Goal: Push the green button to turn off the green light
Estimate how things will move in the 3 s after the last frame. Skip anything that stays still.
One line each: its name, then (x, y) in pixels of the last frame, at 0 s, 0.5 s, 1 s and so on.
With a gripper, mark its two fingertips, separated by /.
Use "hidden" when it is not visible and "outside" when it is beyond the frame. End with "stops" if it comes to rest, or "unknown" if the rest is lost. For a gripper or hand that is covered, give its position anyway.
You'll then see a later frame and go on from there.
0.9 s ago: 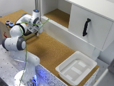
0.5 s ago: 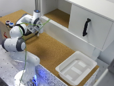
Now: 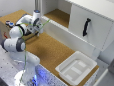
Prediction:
gripper: (39, 33)/(35, 30) (39, 33)/(35, 30) (37, 29)/(31, 27) (32, 25)/(25, 24) (25, 22)/(18, 22) (21, 19)/(14, 19) (18, 20)/(14, 21)

